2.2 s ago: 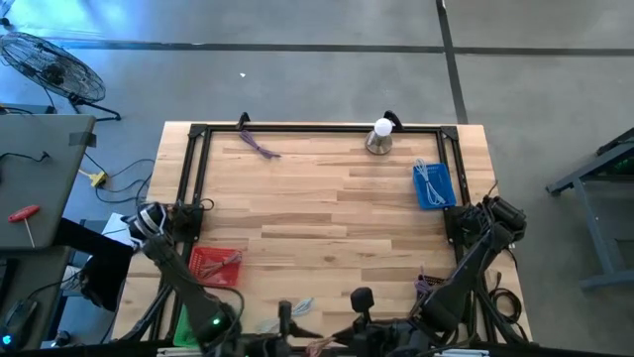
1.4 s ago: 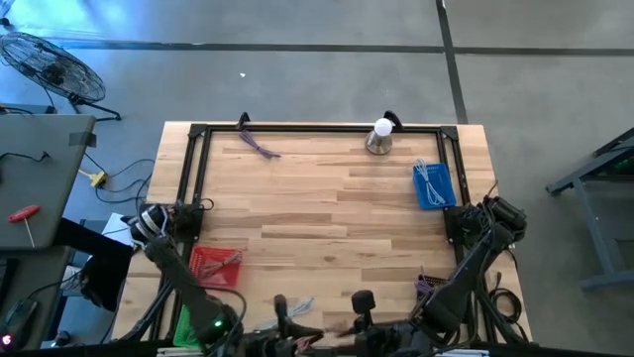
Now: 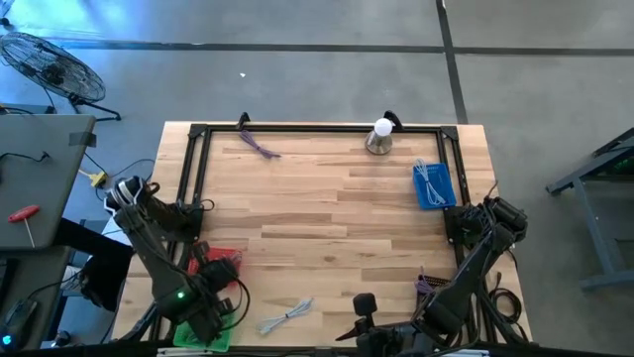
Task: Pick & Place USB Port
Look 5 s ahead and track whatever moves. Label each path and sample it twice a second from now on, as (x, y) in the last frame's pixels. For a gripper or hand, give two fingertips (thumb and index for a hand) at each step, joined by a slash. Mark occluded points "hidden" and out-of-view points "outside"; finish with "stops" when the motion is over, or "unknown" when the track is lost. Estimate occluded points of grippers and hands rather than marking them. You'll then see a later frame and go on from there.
robot's left gripper: (224, 270)/(224, 270) (202, 259)/(202, 260) (204, 265)/(205, 267) (205, 265)/(208, 271) (211, 264)/(220, 279) (256, 300)/(259, 318) (269, 299)/(274, 314) (281, 313)/(284, 324) (280, 312)/(283, 322) (281, 313)/(284, 324) (282, 311)/(283, 314)
robot's right gripper: (340, 352)/(338, 341) (339, 350)/(337, 340) (339, 350)/(337, 340) (340, 350)/(338, 340) (340, 352)/(338, 342) (343, 355)/(341, 346) (347, 354)/(345, 344) (350, 353)/(348, 343) stops

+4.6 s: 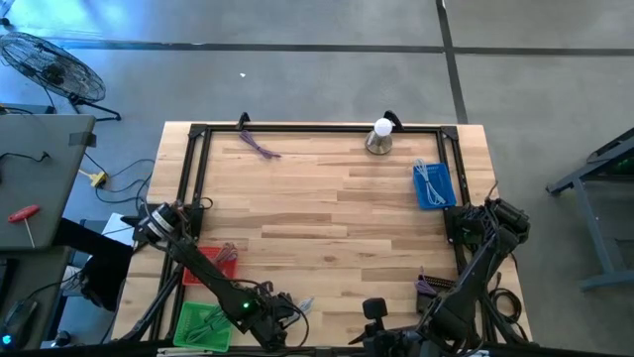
light blue coiled cable: (286, 315) (287, 313) (310, 331) hidden hidden hidden hidden hidden (318, 354) (345, 304) (383, 237)
robot's left gripper: (282, 312)/(284, 323) (283, 311)/(283, 312) (309, 324)/(309, 325) outside outside outside outside outside outside outside (326, 341)/outside
robot's right gripper: (352, 355)/(350, 345) (353, 355)/(351, 345) (351, 355)/(349, 347) outside/(341, 355) outside outside outside outside outside (340, 328)/(340, 328) (379, 245)/(379, 245)

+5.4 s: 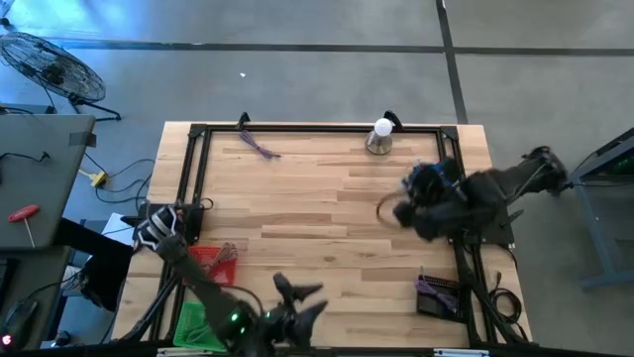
light blue coiled cable: (415, 178) (424, 179) (431, 187) stops
human hand: outside outside outside outside outside outside outside outside (203, 352)/(201, 343) (207, 351)/(213, 336) (210, 350)/(221, 332)
robot's left gripper: (324, 286)/(328, 301) (302, 198)/(306, 209) (288, 160)/(292, 171) (287, 166)/(290, 177) (281, 167)/(283, 178) (280, 160)/(280, 170) (269, 138)/(265, 149) (244, 129)/(247, 141) (253, 131)/(258, 142) (251, 147)/(249, 158) (267, 144)/(265, 154)
robot's right gripper: (403, 180)/(404, 180) (439, 170)/(439, 170) (431, 181)/(432, 181) (428, 185)/(434, 183) (418, 189)/(427, 185) (409, 179)/(418, 176) (405, 178)/(413, 173) (403, 182)/(411, 175) (402, 187)/(409, 179) stops

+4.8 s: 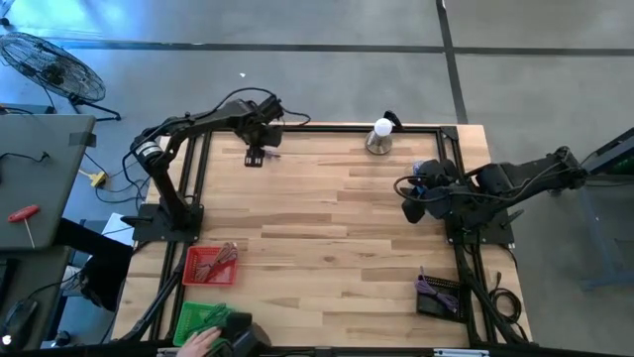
purple coiled cable: (259, 146) (257, 147) (256, 148) (263, 150) (307, 156) (344, 167) (350, 196) (356, 225) (359, 242) (364, 246) (393, 264)
robot's left gripper: (261, 143)/(259, 154) (264, 149)/(263, 159) (264, 150)/(263, 160) (265, 151)/(265, 152) (282, 152)/(282, 152) (337, 175)/(337, 175) (351, 227)/(351, 227) (352, 240)/(352, 240) (356, 242)/(356, 242) (353, 249)/(348, 257) (328, 260)/(316, 279)
robot's right gripper: (401, 189)/(408, 181) (396, 194)/(403, 186) (391, 199)/(398, 191) (388, 200)/(395, 192) (374, 209)/(379, 200) (369, 213)/(373, 201) (360, 237)/(360, 223) (346, 239)/(346, 225) (346, 245)/(345, 237) (348, 240)/(348, 239) (385, 250)/(385, 249)

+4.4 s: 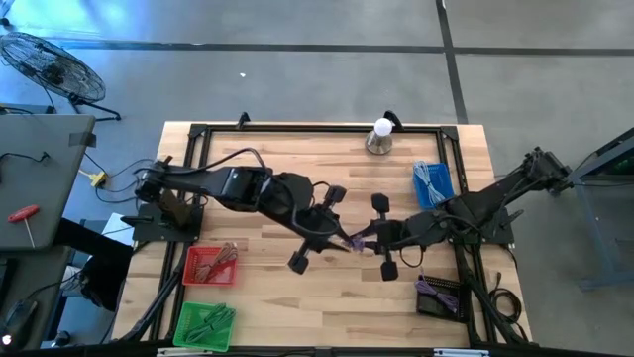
purple coiled cable: (359, 243) (387, 260) (416, 277) (433, 289) stops
robot's left gripper: (354, 245)/(352, 250) (335, 260)/(323, 280) (321, 262)/(310, 282) (322, 262)/(313, 282) (325, 259)/(317, 280) (325, 259)/(318, 280) (320, 244)/(314, 265) (286, 206)/(284, 228) (269, 169)/(271, 191) (244, 161)/(245, 163) (199, 137)/(199, 137)
robot's right gripper: (347, 242)/(347, 241) (376, 243)/(376, 242) (417, 288)/(418, 287) (450, 307)/(451, 306) (451, 309)/(451, 308) (443, 303)/(448, 297) (443, 300)/(448, 293) (408, 289)/(405, 277) (383, 234)/(386, 223) (399, 188)/(399, 187) (430, 173)/(430, 173)

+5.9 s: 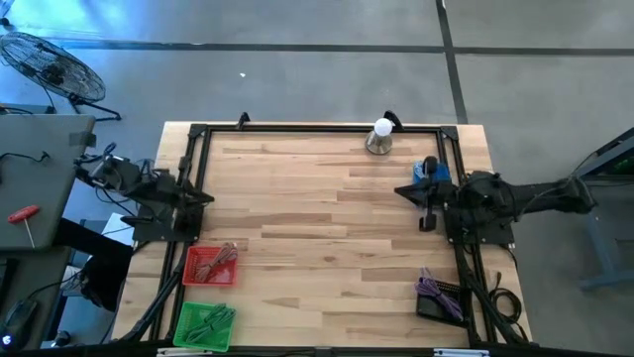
robot's left gripper: (216, 201)/(216, 201) (229, 207)/(229, 207) (233, 211)/(233, 211) (233, 210)/(233, 210) (233, 209)/(233, 209) (233, 208)/(233, 208) (233, 208)/(233, 208) (233, 208)/(233, 208) (234, 211)/(234, 211) (233, 214)/(233, 214) (227, 227)/(227, 227)
robot's right gripper: (393, 191)/(393, 191) (387, 198)/(387, 198) (389, 199)/(389, 199) (391, 201)/(391, 201) (392, 204)/(392, 204) (393, 203)/(393, 203) (402, 204)/(402, 204) (402, 204)/(402, 204) (402, 186)/(402, 186) stops

